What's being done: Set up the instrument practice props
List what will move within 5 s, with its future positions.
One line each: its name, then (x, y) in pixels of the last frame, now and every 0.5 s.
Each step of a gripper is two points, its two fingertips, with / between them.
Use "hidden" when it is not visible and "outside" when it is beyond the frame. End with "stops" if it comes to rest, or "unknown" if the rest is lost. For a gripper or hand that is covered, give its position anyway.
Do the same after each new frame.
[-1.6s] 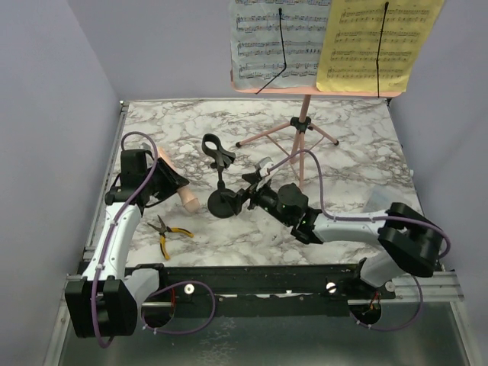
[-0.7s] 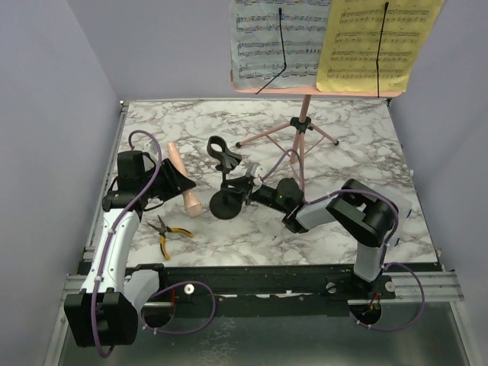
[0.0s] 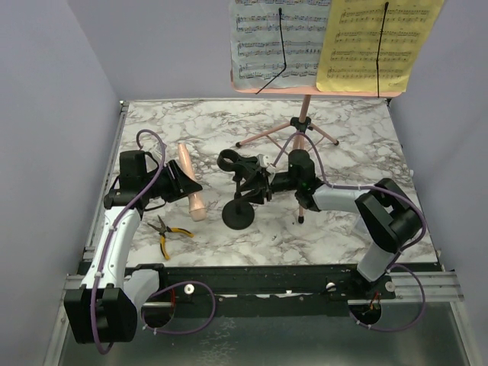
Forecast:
peach microphone: (191, 183) (186, 147) (180, 111) (185, 105) (192, 112) (194, 114) (214, 107) (259, 117) (267, 133) (255, 139) (245, 141)
robot's left gripper: (195, 190)/(202, 186) (194, 185)/(200, 181) (181, 112)/(186, 107) (199, 105)/(196, 97) (204, 115)/(199, 106) (205, 114)/(200, 105) (211, 135)/(205, 118) (204, 163)/(214, 166) (204, 165)/(212, 165) (207, 166)/(214, 165) (210, 164)/(216, 163)
robot's right gripper: (238, 200)/(237, 190) (259, 202)/(268, 184) (267, 185)/(279, 166) (224, 172)/(239, 136) (200, 143)/(225, 116) (198, 130)/(214, 113) (217, 117)/(234, 102) (275, 111)/(290, 93) (261, 137)/(274, 121) (250, 141)/(262, 125) (237, 141)/(249, 125)

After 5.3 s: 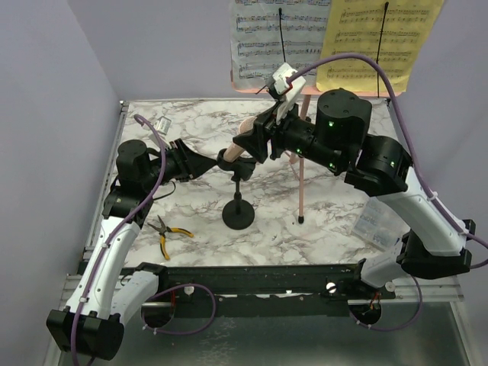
peach microphone: (241, 140) (236, 137) (231, 137) (227, 136) (223, 135) (224, 134) (230, 137) (230, 143) (230, 147) (230, 152) (230, 161)
black microphone stand: (238, 191) (237, 191) (235, 190) (233, 190) (232, 190) (232, 192) (241, 205) (240, 207) stops
robot's left gripper: (212, 162)/(217, 161) (216, 163)/(220, 162) (216, 165)/(220, 165) (211, 158)/(216, 160) (209, 137)/(218, 145) (225, 128)/(235, 143) (239, 133)/(245, 142) (239, 137)/(244, 148) (239, 143)/(244, 155) (239, 144)/(243, 156) (241, 155)/(244, 167)
robot's right gripper: (235, 137)/(248, 122) (232, 132)/(246, 120) (227, 132)/(240, 120) (220, 130)/(233, 118) (216, 128)/(230, 116) (213, 130)/(226, 118) (220, 138)/(242, 119) (259, 179)/(280, 152) (239, 197)/(255, 167) (238, 191)/(249, 166) (243, 184)/(246, 175)

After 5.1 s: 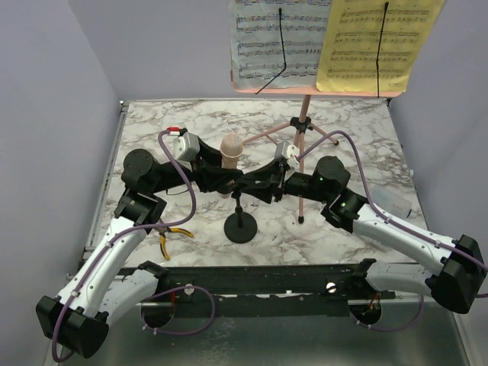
peach microphone: (230, 164) (229, 165) (229, 167) (229, 168) (230, 170) (230, 173) (222, 162) (208, 142) (194, 111) (192, 100) (191, 91)
black microphone stand: (239, 209) (239, 209) (239, 209) (239, 209) (239, 211) (239, 212) (240, 200) (241, 180) (222, 154) (213, 146) (206, 140)
robot's left gripper: (240, 160)/(243, 171) (240, 161)/(243, 173) (238, 163)/(242, 175) (239, 164)/(242, 175) (240, 168)/(243, 179) (239, 170)/(242, 182) (224, 164)/(236, 192) (180, 149)/(205, 165) (173, 148)/(198, 161) (165, 148)/(192, 158) (164, 148)/(191, 157)
robot's right gripper: (242, 185)/(245, 175) (240, 195)/(249, 168) (237, 193)/(248, 176) (239, 185)/(250, 188) (238, 185)/(243, 190) (239, 188)/(243, 193) (241, 184)/(244, 189) (231, 153)/(233, 158) (213, 123)/(214, 128) (206, 106)/(207, 111) (207, 109)/(207, 114)

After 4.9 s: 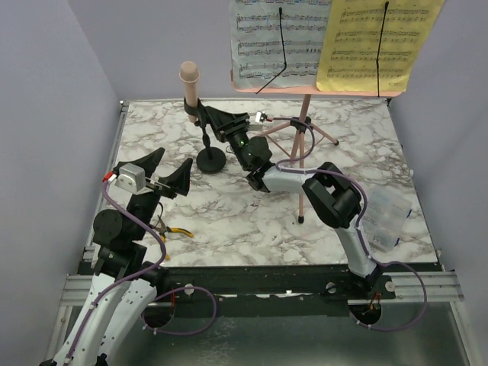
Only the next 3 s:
peach microphone: (191, 90) (194, 95) (200, 96) stops
robot's left gripper: (164, 148)/(191, 157) (164, 148)/(191, 157) (164, 148)/(191, 157) (163, 147)/(190, 157) (166, 148)/(193, 155) (143, 121)/(174, 126) unknown
robot's right gripper: (207, 108)/(207, 113) (211, 113)/(210, 118) (215, 115)/(216, 123) (221, 137)/(230, 151) (282, 160)/(302, 160) (362, 145)/(388, 139) unknown

